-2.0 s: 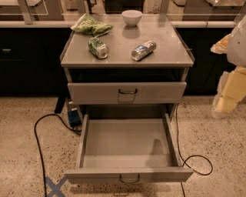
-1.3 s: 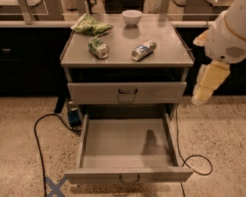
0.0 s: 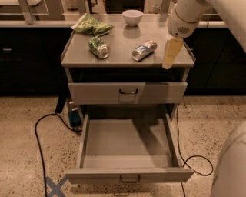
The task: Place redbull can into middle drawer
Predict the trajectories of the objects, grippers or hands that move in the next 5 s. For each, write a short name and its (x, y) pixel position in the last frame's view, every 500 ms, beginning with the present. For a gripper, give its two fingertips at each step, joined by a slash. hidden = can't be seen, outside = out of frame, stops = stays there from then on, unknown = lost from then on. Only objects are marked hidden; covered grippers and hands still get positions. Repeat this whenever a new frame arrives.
robot gripper with yellow fingers: (166, 67)/(166, 25) (165, 67)/(165, 24) (159, 62)/(159, 21) (151, 55)/(152, 17) (147, 57)/(147, 20) (145, 61)/(145, 25) (144, 63)/(145, 27) (140, 67)/(142, 31) (142, 68)/(141, 33) (146, 68)/(141, 33) (147, 69)/(142, 35)

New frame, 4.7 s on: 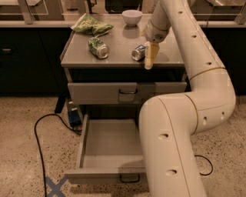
silver and blue Red Bull can: (144, 50) (143, 50) (142, 50) (141, 50) (139, 54) (138, 55) (137, 51) (139, 39) (141, 27) (139, 24) (141, 32)
robot gripper with yellow fingers: (148, 68)/(141, 33) (147, 70)/(142, 36) (146, 71)/(142, 38) (145, 72)/(142, 41) (143, 68)/(142, 47) (143, 66)/(141, 48) (142, 62)/(140, 45) (143, 52)/(143, 35) (145, 42)/(146, 24) (143, 40)/(144, 21) (145, 49)/(148, 28)

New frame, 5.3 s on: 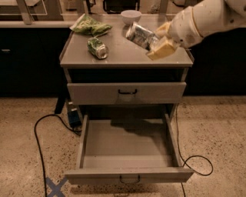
silver and blue Red Bull can: (145, 38) (144, 64) (143, 85) (139, 96) (134, 117) (131, 123) (127, 128) (126, 128) (125, 133) (127, 133) (131, 135)
robot gripper with yellow fingers: (149, 56)/(152, 35) (147, 81)/(150, 60) (145, 101)/(148, 82) (142, 110)/(145, 92) (137, 131)/(140, 115) (133, 136)/(136, 120) (129, 140)/(132, 125) (128, 139)/(131, 126) (127, 143)/(131, 130) (129, 142)/(132, 130) (132, 144)/(135, 132)

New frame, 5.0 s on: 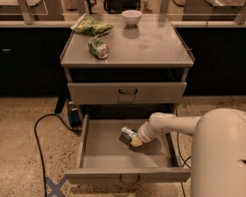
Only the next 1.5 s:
silver and blue Red Bull can: (131, 135) (129, 139) stops
robot gripper with yellow fingers: (132, 144)/(135, 132) (130, 148)/(134, 136) stops

